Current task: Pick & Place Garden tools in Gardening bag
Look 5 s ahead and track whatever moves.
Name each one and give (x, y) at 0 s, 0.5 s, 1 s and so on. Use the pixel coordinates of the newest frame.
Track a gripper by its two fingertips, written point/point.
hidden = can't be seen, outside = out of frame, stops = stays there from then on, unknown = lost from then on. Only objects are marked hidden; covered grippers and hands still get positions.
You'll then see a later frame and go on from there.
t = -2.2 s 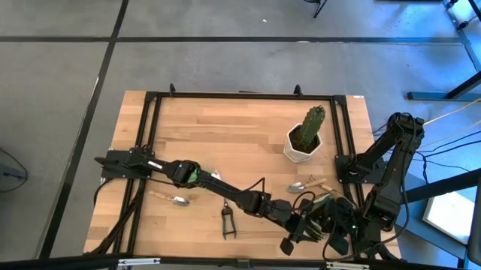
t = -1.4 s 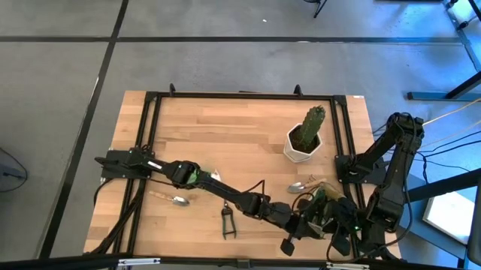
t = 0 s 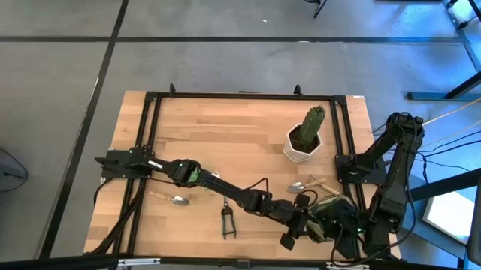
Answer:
robot's left gripper: (317, 224)/(314, 234) (320, 224)/(316, 235) (311, 227)/(308, 234) (302, 224)/(302, 224) (296, 226)/(296, 226) (290, 226)/(290, 226) (288, 228)/(288, 228) (279, 220)/(279, 221) (284, 196)/(284, 196) (282, 185)/(282, 185) (285, 185)/(285, 185)
robot's right gripper: (323, 234)/(324, 231) (319, 231)/(320, 223) (315, 224)/(314, 216) (314, 222)/(314, 221) (312, 219)/(312, 218) (312, 219)/(312, 219) (312, 219)/(312, 219) (308, 214)/(308, 214) (307, 196)/(307, 196) (324, 206)/(324, 206) (339, 211)/(339, 211)

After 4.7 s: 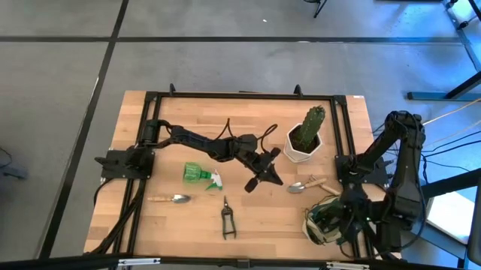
robot's left gripper: (282, 184)/(282, 184) (289, 190)/(289, 191) (300, 199)/(300, 199) (306, 204)/(306, 204) (305, 214)/(305, 214) (304, 218)/(304, 218) (298, 220)/(298, 220) (295, 217)/(295, 217) (285, 212)/(284, 212) (282, 220)/(282, 220) (279, 230)/(279, 230)
robot's right gripper: (331, 213)/(331, 213) (340, 212)/(340, 211) (339, 205)/(339, 205) (333, 197)/(333, 197) (322, 196)/(322, 196) (311, 197)/(311, 197) (304, 202)/(304, 202) (312, 196)/(312, 196) (302, 220)/(302, 220) (288, 240)/(288, 240) (285, 245)/(285, 245)

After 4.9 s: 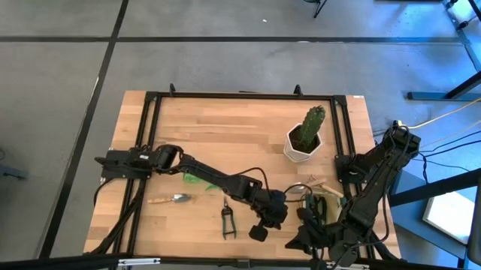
robot's left gripper: (279, 229)/(279, 229) (280, 233)/(280, 233) (278, 239)/(278, 239) (273, 213)/(273, 213) (274, 190)/(274, 190) (274, 187)/(274, 188) (275, 183)/(275, 183) (277, 183)/(277, 183) (279, 184)/(279, 184) (284, 166)/(284, 166) (288, 151)/(288, 151)
robot's right gripper: (285, 247)/(285, 247) (282, 240)/(282, 240) (281, 238)/(281, 238) (272, 228)/(272, 228) (258, 200)/(258, 200) (275, 206)/(275, 206) (287, 190)/(287, 190) (281, 189)/(281, 189) (279, 191)/(279, 191) (277, 171)/(277, 171) (290, 146)/(290, 145)

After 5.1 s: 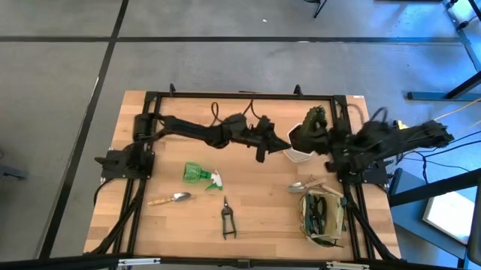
robot's left gripper: (291, 147)/(291, 147) (293, 121)/(293, 121) (287, 128)/(287, 128) (275, 131)/(275, 131) (271, 133)/(271, 133) (270, 135)/(271, 135) (270, 137)/(270, 137) (267, 139)/(267, 139) (261, 146)/(262, 146) (260, 142)/(260, 143) (258, 132)/(258, 132)
robot's right gripper: (297, 139)/(297, 139) (325, 132)/(325, 132) (344, 146)/(344, 146) (345, 145)/(345, 145) (335, 138)/(336, 138) (322, 145)/(322, 145) (332, 166)/(332, 166) (338, 175)/(338, 175) (335, 177)/(338, 172) (333, 179)/(336, 174) (332, 186)/(334, 178)

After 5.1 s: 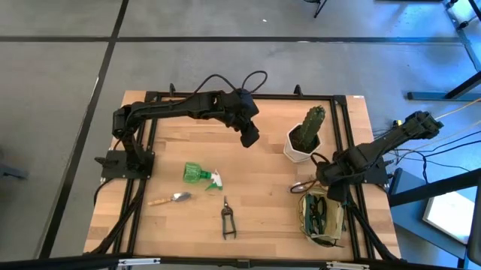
robot's right gripper: (332, 187)/(333, 179) (342, 193)/(338, 185) (344, 197)/(340, 189) (338, 197)/(335, 187) (334, 201)/(332, 189) (332, 201)/(331, 190) (331, 202)/(331, 191) (326, 201)/(327, 190) (326, 197)/(329, 186) (330, 197)/(333, 187) (324, 202)/(327, 192)

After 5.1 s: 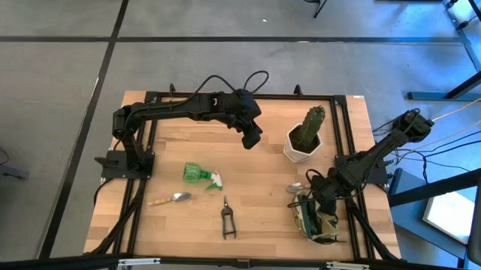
wooden-handled hand rake: hidden hidden hidden hidden hidden (314, 173) (303, 161) (292, 156) (288, 158) (291, 156) (300, 149)
robot's left gripper: (262, 132)/(262, 132) (262, 133)/(262, 133) (267, 132)/(267, 132) (267, 132)/(267, 132) (271, 128)/(271, 128) (274, 128)/(274, 128) (264, 121)/(264, 121) (252, 135)/(252, 135) (254, 140)/(254, 140) (269, 136)/(269, 136) (290, 146)/(291, 146)
robot's right gripper: (324, 201)/(327, 193) (328, 198)/(329, 195) (330, 198)/(331, 196) (336, 196)/(337, 193) (327, 186)/(329, 184) (320, 169)/(323, 167) (307, 160)/(310, 158) (287, 165)/(288, 163) (279, 170)/(280, 168) (289, 163)/(291, 162) (300, 160)/(303, 158)

